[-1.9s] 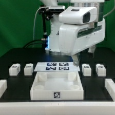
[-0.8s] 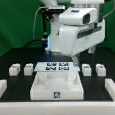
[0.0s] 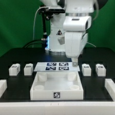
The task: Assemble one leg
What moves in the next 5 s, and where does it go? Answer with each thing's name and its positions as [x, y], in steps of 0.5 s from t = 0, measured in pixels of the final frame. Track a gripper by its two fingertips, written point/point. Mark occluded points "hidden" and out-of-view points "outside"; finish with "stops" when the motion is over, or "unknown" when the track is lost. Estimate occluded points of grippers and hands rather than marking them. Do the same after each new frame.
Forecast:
white square tabletop: [57, 85] [57, 85] [57, 85] [57, 85] [57, 86] [65, 89] [82, 92] [86, 93] stops
gripper: [75, 66]/[79, 60] [62, 74]/[60, 67] [59, 81]/[59, 73] [59, 78]/[59, 76] [59, 77]/[59, 76] [62, 79]/[62, 78] [83, 84]/[83, 83] [84, 84]/[84, 83] [85, 88]/[83, 80] [85, 88]/[83, 79] [88, 77]/[89, 70]

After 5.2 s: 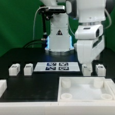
white table leg with tags: [101, 70] [101, 70] [101, 70] [101, 70] [101, 70] [101, 70] [101, 70] [103, 70] [102, 67] [96, 55] [96, 54]
gripper: [92, 71]/[97, 65] [96, 68]/[109, 63] [97, 69]/[114, 66] [96, 67]/[112, 65] [97, 66]/[113, 64] [97, 69]/[112, 68] [96, 70]/[112, 69] [101, 70]/[107, 70] [100, 70]/[107, 69] [91, 55]/[99, 54] [90, 53]/[99, 51]

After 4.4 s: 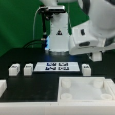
white table leg with tags: [95, 56] [96, 54] [97, 53] [97, 53] [103, 61] [108, 73] [108, 78] [108, 79] [107, 81] [107, 83] [108, 84]
gripper: [93, 56]/[100, 55] [90, 51]/[98, 50] [91, 51]/[100, 50] [92, 49]/[101, 48] [97, 57]/[107, 55] [104, 70]/[114, 68] [102, 74]/[112, 73] [102, 75]/[112, 73] [101, 76]/[111, 75] [103, 79]/[113, 78] [103, 82]/[113, 80]

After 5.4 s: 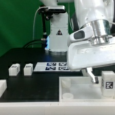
gripper: [101, 83]/[113, 81] [96, 84]/outside [96, 84]/outside [96, 81]/outside [97, 85]/outside [102, 84]/[114, 81] [101, 83]/[112, 83] [108, 82]/[112, 86] [104, 80]/outside [99, 82]/outside [103, 83]/outside

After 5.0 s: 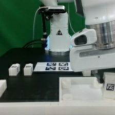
white table leg with tags: [109, 87] [108, 87] [107, 87] [108, 87] [108, 87] [108, 87] [107, 87] [108, 87] [109, 88] stops
gripper: [103, 83]/outside [103, 83]/[114, 84] [105, 82]/[111, 86] [98, 82]/outside [96, 85]/outside [99, 86]/[114, 83] [101, 85]/[111, 85] [105, 83]/[109, 87] [104, 82]/[114, 88] [100, 82]/outside [95, 87]/outside

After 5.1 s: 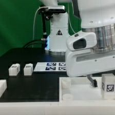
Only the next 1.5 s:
gripper: [97, 87]/[114, 84] [102, 85]/[113, 86] [108, 84]/[112, 88] [111, 84]/[112, 89]

